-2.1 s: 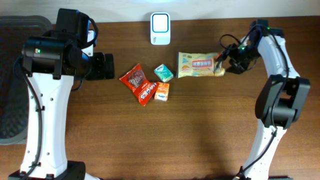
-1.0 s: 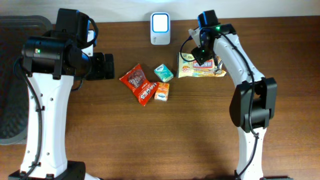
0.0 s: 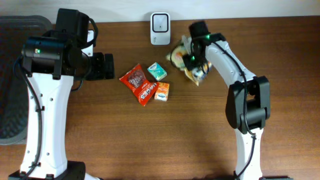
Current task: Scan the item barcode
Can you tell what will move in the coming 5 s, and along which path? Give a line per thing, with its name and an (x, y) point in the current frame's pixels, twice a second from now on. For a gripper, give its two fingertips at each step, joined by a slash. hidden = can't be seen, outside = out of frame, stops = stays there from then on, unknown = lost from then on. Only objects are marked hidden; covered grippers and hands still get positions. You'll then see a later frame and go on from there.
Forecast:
yellow snack bag: (189, 62) (160, 31) (163, 32) (179, 34) (249, 66) (318, 98) stops
orange tissue pack: (162, 91) (162, 91) (162, 91) (162, 91) (162, 91) (162, 91) (162, 91) (159, 103) (164, 112) (165, 114) (165, 99)
right gripper: (188, 67)/(194, 64) (157, 40)/(158, 33) (162, 36)/(164, 31) (175, 42)/(176, 36) (245, 63)/(247, 58) (315, 83)/(318, 80) (166, 92)/(169, 85) (163, 103)/(166, 98) (173, 101)/(172, 90) (156, 115)/(163, 110) (162, 98)/(163, 94)

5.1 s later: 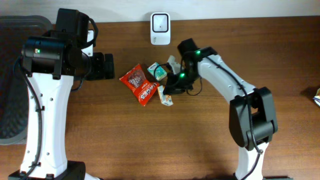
orange tissue pack: (166, 96) (171, 103) (180, 105) (161, 101) hidden hidden hidden hidden (313, 79) stops
teal tissue pack: (157, 71) (157, 71) (157, 71) (157, 71) (157, 71) (157, 71) (157, 71) (157, 71) (157, 72) (162, 73) (178, 77)
right gripper: (165, 93)/(164, 89) (172, 102)/(173, 98) (180, 107)/(181, 102) (164, 105)/(164, 101) (157, 61)/(160, 57) (164, 28)/(168, 25) (232, 46)/(235, 43) (273, 70)/(273, 66) (181, 63)/(178, 59) (163, 74)/(162, 69) (173, 75)/(171, 70)

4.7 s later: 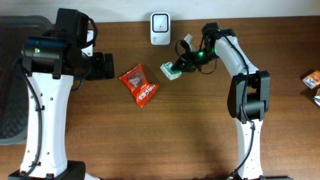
teal tissue pack: (171, 71) (183, 82) (184, 82) (171, 78) (175, 83) (177, 83) (179, 84) hidden hidden hidden hidden
right gripper: (173, 71)/(172, 67) (173, 78)/(170, 71) (174, 87)/(181, 84) (176, 78)/(174, 74) (189, 83)/(188, 79) (174, 87)/(181, 85) (180, 86)/(182, 81) (178, 77)/(179, 72) (171, 63)/(172, 58) (164, 48)/(166, 44) (180, 35)/(185, 31)

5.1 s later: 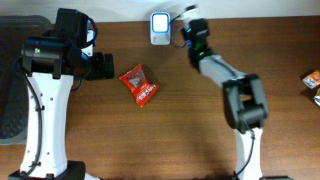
red Hacks candy bag: (139, 85) (139, 85) (139, 85) (139, 85) (157, 84) (183, 87) (188, 86) (186, 89) (182, 95) (186, 99) (188, 102)
right gripper: (185, 32)/(190, 29) (298, 75)/(294, 67) (212, 55)/(206, 48) (162, 76)/(160, 71) (163, 82)/(162, 77) (179, 86)/(183, 83) (178, 92)/(185, 89) (179, 90)/(182, 86) (181, 86)/(182, 83) (183, 86)/(188, 84) (188, 92)/(193, 90)

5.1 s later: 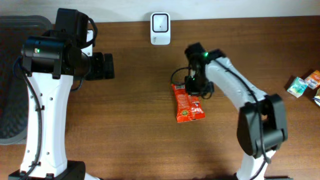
red Hacks candy bag: (188, 102) (174, 85) (175, 85) (179, 89) (194, 91) (192, 86) (177, 56) (162, 26) (169, 23) (274, 58) (296, 76)
right gripper: (189, 94)/(194, 93) (177, 98)/(180, 94) (178, 82)/(178, 78) (183, 90)/(186, 84) (182, 95)/(188, 92) (189, 85)/(189, 78) (179, 58)/(178, 52) (169, 31)/(167, 27) (174, 30)/(173, 25) (281, 57)/(280, 52) (290, 81)/(286, 69)

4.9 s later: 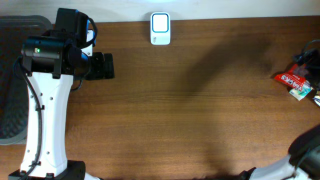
left gripper: (113, 55)/(114, 78) (113, 55)/(114, 78) (113, 55)/(114, 78) (113, 55)/(114, 78) (113, 55)/(114, 78) (113, 55)/(114, 78) (113, 55)/(114, 78) (113, 56)/(114, 79) (106, 72)/(114, 90) (81, 111)/(113, 116) (79, 108)/(111, 109)
right gripper: (302, 71)/(298, 61) (245, 122)/(238, 102) (236, 126)/(229, 107) (215, 131)/(215, 111) (220, 110)/(245, 105) (229, 107)/(258, 107) stops

